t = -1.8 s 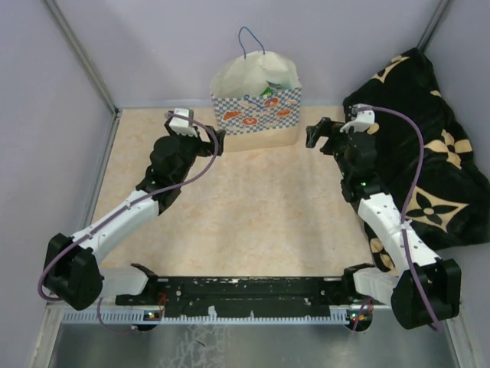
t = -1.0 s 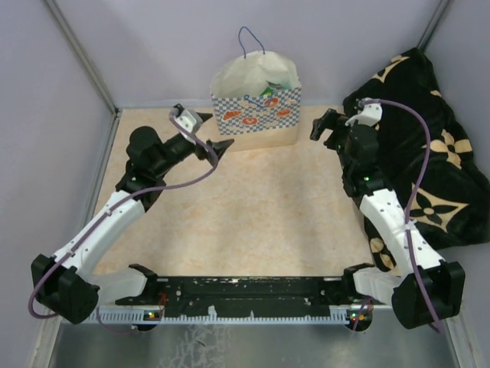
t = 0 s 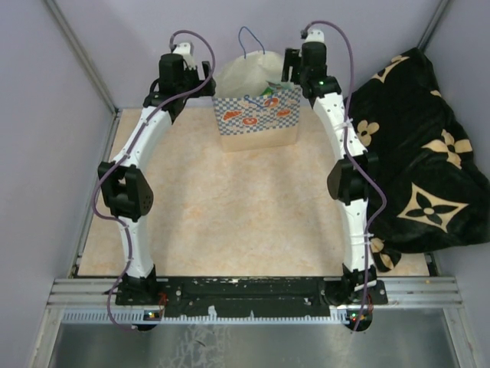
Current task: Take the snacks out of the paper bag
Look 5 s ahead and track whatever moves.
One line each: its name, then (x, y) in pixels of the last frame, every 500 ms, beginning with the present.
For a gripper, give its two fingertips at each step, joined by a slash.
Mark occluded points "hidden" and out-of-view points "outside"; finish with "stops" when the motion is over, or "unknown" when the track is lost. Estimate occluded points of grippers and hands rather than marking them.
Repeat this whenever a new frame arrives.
blue checkered paper bag: (256, 103) (256, 104) (250, 117) (250, 145) (256, 132) (258, 143) (262, 154) (276, 145) (299, 140) (305, 135) (304, 135)
green and yellow candy packet: hidden hidden (264, 123) (267, 148) (273, 141) (272, 150) (272, 159) (284, 153) (305, 150) (311, 145) hidden
green and yellow candy packet: (266, 96) (266, 97) (254, 119) (257, 146) (260, 129) hidden hidden hidden hidden hidden hidden
robot's left gripper: (191, 85)/(214, 84) (203, 91)/(214, 91) (206, 103)/(206, 103) (203, 132)/(203, 132) (227, 94)/(227, 94) (218, 157)/(218, 157) (226, 165)/(226, 165) (248, 153)/(248, 153) (275, 149)/(275, 149) (275, 140)/(275, 140) (242, 133)/(263, 140)
robot's right gripper: (284, 71)/(304, 72) (293, 79)/(293, 79) (291, 101)/(291, 101) (293, 133)/(293, 133) (287, 102)/(288, 102) (285, 161)/(285, 161) (297, 172)/(297, 172) (307, 162)/(307, 163) (330, 168)/(330, 168) (334, 160)/(337, 162) (322, 156)/(342, 170)

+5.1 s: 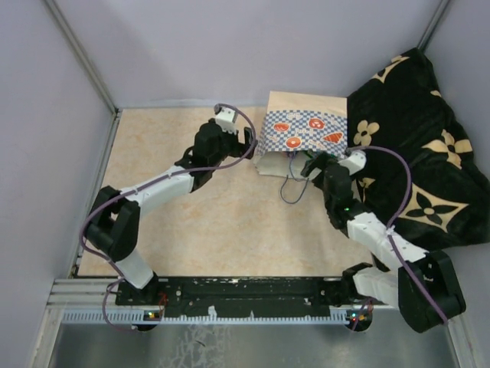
robot's left gripper: (233, 134)/(255, 140) (200, 144)/(223, 144) (208, 143)/(231, 149) (244, 158)/(262, 174) (247, 144)/(267, 158) (241, 139)/(261, 147) (225, 128)/(237, 131) (214, 131)/(233, 136) (205, 129)/(227, 136) (211, 139)/(232, 147) (211, 149)/(231, 152)
robot's right gripper: (308, 161)/(331, 174) (286, 182)/(314, 182) (279, 163)/(304, 154) (296, 151)/(318, 144) (297, 164)/(318, 153) (297, 156)/(318, 144) (275, 163)/(297, 152) (247, 162)/(266, 150) (239, 172)/(255, 162) (238, 179)/(255, 170) (242, 166)/(242, 166)

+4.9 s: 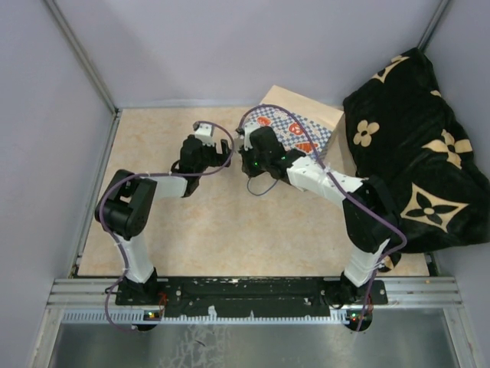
robot's left gripper: (210, 147)/(231, 150) (219, 152)/(238, 155) (229, 148)/(243, 149) (228, 155)/(235, 156) (225, 157)/(245, 159) (227, 145)/(246, 146) (216, 155)/(236, 155) (205, 159)/(223, 159) (261, 164)/(272, 162) (280, 163)/(288, 158) (285, 161)/(291, 156)
robot's right gripper: (242, 169)/(242, 169) (246, 137)/(246, 137) (247, 138)/(247, 138) (250, 135)/(250, 135) (253, 131)/(253, 131) (256, 129)/(256, 128) (258, 129)/(258, 129) (257, 129)/(257, 129) (260, 126)/(260, 126) stops

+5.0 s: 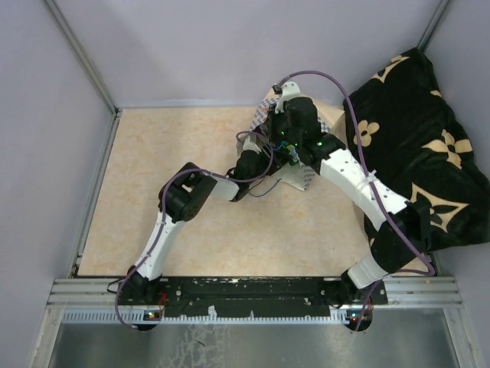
green and yellow candy packet: (290, 149) (289, 151) (261, 158) (233, 164) (201, 162) (166, 161) (149, 145) (148, 139) (142, 134) (138, 129) (138, 128)
robot's left gripper: (285, 161)/(291, 157) (288, 157)/(288, 157) (271, 174)/(271, 174) (250, 171)/(250, 171) (189, 141)/(189, 141) (153, 146)/(153, 146) (142, 125)/(146, 124) (135, 131)/(157, 125) (138, 138)/(158, 131) (131, 129)/(152, 124) (163, 123)/(187, 118)
robot's right gripper: (262, 126)/(263, 126) (262, 126)/(263, 126) (265, 124)/(265, 124) (267, 121)/(267, 121) (267, 120)/(268, 120) (263, 121)/(263, 121) (263, 121)/(263, 121) (262, 124)/(262, 124) (262, 123)/(263, 123) (263, 123)/(263, 123) (262, 115)/(262, 115)

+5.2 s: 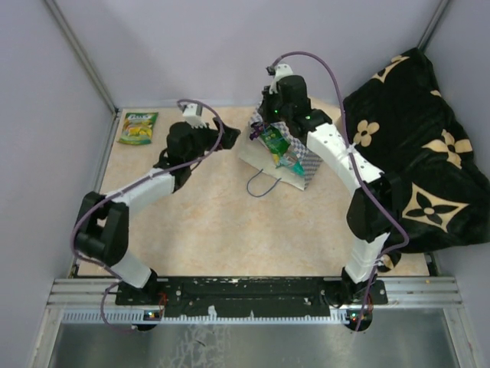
blue checkered paper bag: (290, 140) (290, 134) (294, 127) stops
green and yellow candy packet: (276, 144) (275, 139) (277, 134) (280, 133) (281, 135) (282, 136) (282, 136) (282, 136) (282, 136) (273, 143) (238, 150)
robot's left gripper: (219, 132)/(238, 131) (242, 151)/(255, 147) (246, 130)/(260, 126) (256, 154)/(265, 151) (269, 145)/(279, 142) (257, 152)/(269, 150) (265, 134)/(277, 132) (269, 141)/(279, 138) (279, 137)/(283, 136) (275, 147)/(275, 147) (243, 135)/(243, 135)
robot's right gripper: (260, 110)/(260, 110) (258, 103)/(259, 103) (270, 99)/(270, 99) (272, 102)/(273, 102) (271, 114)/(271, 114) (271, 109)/(272, 109) (272, 108)/(272, 108) (273, 107)/(273, 107) stops

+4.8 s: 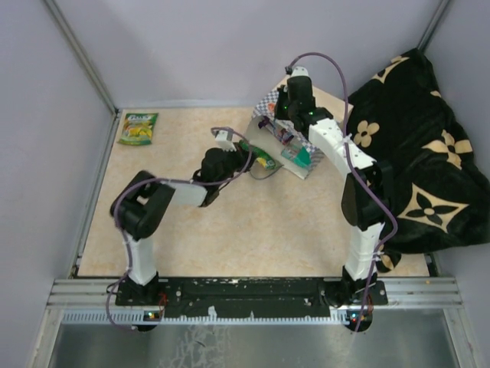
green and yellow candy packet: (257, 156) (208, 142) (181, 133) (175, 133) (175, 137) (174, 138) (175, 133) (173, 129) stops
robot's left gripper: (258, 153)/(258, 153) (208, 122)/(208, 122) (163, 129)/(163, 129) (185, 133)/(185, 133) (173, 127)/(192, 140) (165, 130)/(184, 133) (171, 134)/(190, 134) (167, 126)/(187, 125) (217, 130)/(236, 134) (270, 150)/(282, 154) (280, 145)/(292, 148)

